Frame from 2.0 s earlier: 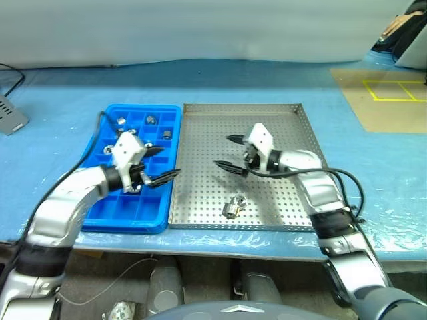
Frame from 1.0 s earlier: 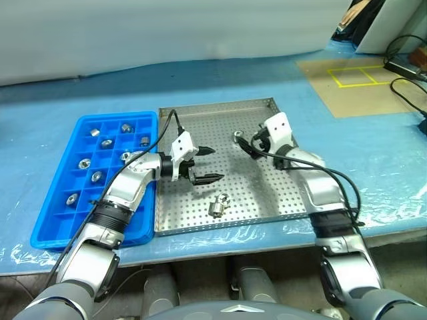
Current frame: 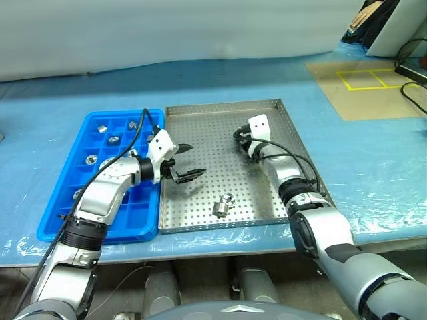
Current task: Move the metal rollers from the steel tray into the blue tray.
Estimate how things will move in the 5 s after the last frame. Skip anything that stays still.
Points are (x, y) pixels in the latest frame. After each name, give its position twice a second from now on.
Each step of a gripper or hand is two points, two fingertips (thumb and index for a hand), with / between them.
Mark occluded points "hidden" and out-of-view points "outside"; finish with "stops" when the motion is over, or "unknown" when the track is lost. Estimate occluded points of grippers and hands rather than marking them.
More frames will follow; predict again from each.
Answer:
metal roller: hidden (224, 125) (209, 134) (190, 146) (176, 156) (174, 163) hidden hidden hidden (142, 176) (139, 179)
metal roller: (220, 210) (220, 210) (227, 212) (236, 214) (243, 216) (241, 214) (228, 212) (221, 211) (221, 211) (217, 211) (215, 211)
metal roller: (228, 201) (228, 201) (235, 203) (245, 206) (252, 208) (250, 206) (236, 202) (229, 201) (229, 202) (225, 202) (223, 202)
left gripper: (206, 170)/(193, 147) (187, 164)/(173, 142) (169, 170)/(152, 148) (152, 179)/(131, 158) (140, 182)/(114, 162) (151, 170)/(129, 149) (194, 182)/(185, 156) (215, 208)/(218, 179) (218, 221)/(226, 191) (223, 223)/(232, 194) (223, 223)/(232, 195)
right gripper: (236, 134)/(246, 127) (214, 128)/(226, 121) (196, 138)/(205, 129) (178, 151)/(184, 140) (164, 162)/(167, 148) (179, 148)/(187, 130) (220, 158)/(232, 139) (250, 177)/(264, 160) (261, 197)/(277, 182) (267, 205)/(284, 190) (264, 204)/(280, 189)

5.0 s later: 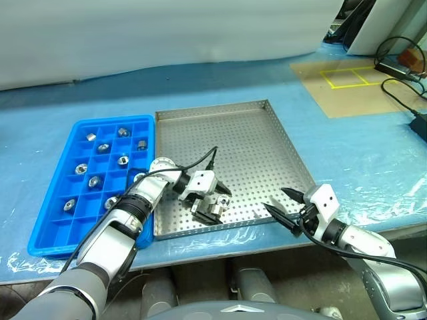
metal roller: (139, 179) hidden hidden hidden hidden hidden hidden hidden hidden (147, 175) (148, 175)
metal roller: (215, 211) (212, 202) (211, 197) (211, 196) (212, 196) (212, 195) (217, 173) (216, 162) (212, 161) (209, 155) (209, 154)
metal roller: (223, 202) (223, 201) (223, 200) (223, 199) (223, 198) (223, 197) (228, 173) (227, 161) (223, 160) (221, 154) (221, 153)
left gripper: (223, 223)/(232, 195) (217, 214)/(223, 184) (213, 211)/(215, 182) (213, 211)/(214, 185) (217, 207)/(216, 186) (220, 204)/(219, 187) (225, 181)/(224, 166) (225, 170)/(222, 155) (222, 168)/(219, 154) (220, 162)/(216, 148) (220, 161)/(216, 147)
right gripper: (264, 204)/(280, 189) (263, 204)/(280, 190) (263, 203)/(280, 188) (263, 202)/(279, 186) (262, 201)/(279, 186) (262, 200)/(279, 185) (250, 192)/(265, 175) (236, 169)/(252, 149) (230, 159)/(245, 137) (226, 165)/(239, 143) (225, 168)/(237, 147)

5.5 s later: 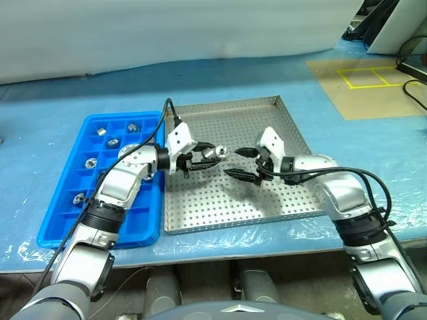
metal roller: (209, 153) (206, 158) (211, 157) (216, 145) (213, 145) (213, 147) (213, 148) (213, 149) stops
metal roller: (222, 152) (219, 156) (224, 155) (229, 143) (227, 143) (226, 145) (226, 146) (225, 147) (245, 145) (263, 160) (272, 165)
left gripper: (221, 161)/(216, 147) (217, 165)/(213, 151) (222, 165)/(218, 150) (228, 151)/(222, 137) (225, 152)/(220, 137) (225, 154)/(220, 138) (225, 155)/(220, 140) stops
right gripper: (223, 171)/(234, 151) (226, 169)/(235, 151) (224, 160)/(228, 148) (243, 137)/(243, 132) (236, 145)/(236, 137) (232, 147)/(231, 140) (227, 148)/(227, 142) (225, 149)/(225, 143) (241, 146)/(244, 141) (258, 162)/(264, 155) (266, 168)/(276, 160)

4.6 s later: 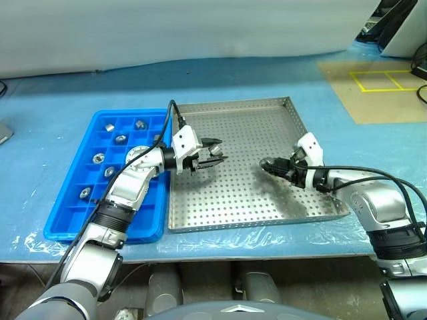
metal roller: (154, 172) hidden (151, 173) (155, 171) (164, 168) (174, 165) (173, 165) (170, 165) (164, 166) (162, 167) (161, 167)
metal roller: (216, 150) (215, 151) (207, 146) (164, 137) (131, 163) (98, 189) (99, 200) (106, 204) (105, 210) stops
left gripper: (228, 157)/(222, 141) (227, 157)/(222, 141) (220, 152)/(214, 137) (179, 139)/(169, 126) (146, 164)/(134, 152) (113, 189)/(98, 178) (123, 186)/(106, 173) (142, 167)/(122, 150) (159, 152)/(139, 133) (166, 150)/(144, 131) (166, 146)/(144, 129)
right gripper: (261, 166)/(268, 159) (264, 163)/(275, 156) (251, 145)/(261, 138) (215, 143)/(222, 134) (194, 151)/(199, 139) (172, 158)/(175, 145) (176, 151)/(180, 138) (185, 136)/(192, 126) (201, 117)/(213, 109) (200, 115)/(215, 106) (199, 110)/(214, 102)

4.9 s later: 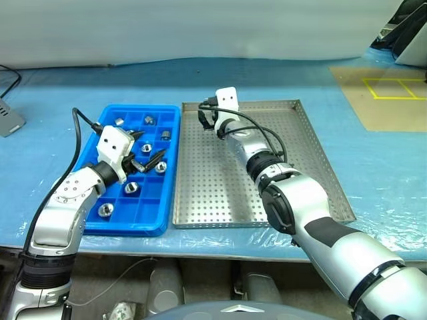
left gripper: (166, 149)/(145, 131) (165, 132)/(140, 121) (164, 125)/(139, 118) (164, 126)/(138, 119) (163, 128)/(137, 120) (164, 126)/(138, 119) (165, 124)/(140, 118) (168, 120)/(143, 114) (175, 113)/(149, 106) (178, 115)/(153, 108) (173, 121)/(149, 113)
right gripper: (199, 111)/(214, 103) (199, 109)/(215, 101) (200, 109)/(215, 102) (202, 111)/(215, 104) (205, 113)/(215, 106) (206, 113)/(216, 106) (206, 112)/(221, 105) (210, 111)/(226, 104) (213, 110)/(229, 103) (212, 110)/(230, 104) (220, 116)/(240, 110)

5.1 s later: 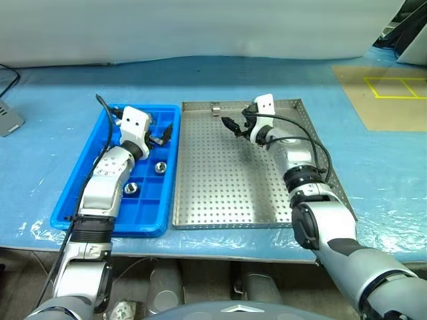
metal roller: (216, 111) (216, 111) (216, 111) (216, 111) (216, 111) (215, 113) (214, 146) (214, 160) stops
left gripper: (172, 123)/(149, 114) (180, 152)/(159, 138) (188, 169)/(171, 152) (196, 171)/(180, 153) (197, 170)/(181, 153) (193, 173)/(177, 156) (190, 172)/(175, 156) (191, 170)/(175, 154) (195, 163)/(177, 147) (184, 136)/(163, 124) (188, 156)/(167, 147)
right gripper: (222, 117)/(242, 111) (222, 142)/(236, 134) (223, 155)/(235, 144) (224, 157)/(237, 145) (225, 158)/(237, 147) (222, 160)/(234, 148) (222, 159)/(235, 148) (221, 158)/(234, 147) (220, 157)/(233, 146) (206, 157)/(220, 144) (203, 157)/(217, 143)
human hand: outside outside outside outside (105, 112)/(109, 109) (211, 117)/(222, 109) (209, 153)/(223, 142) (206, 151)/(222, 140) outside outside outside

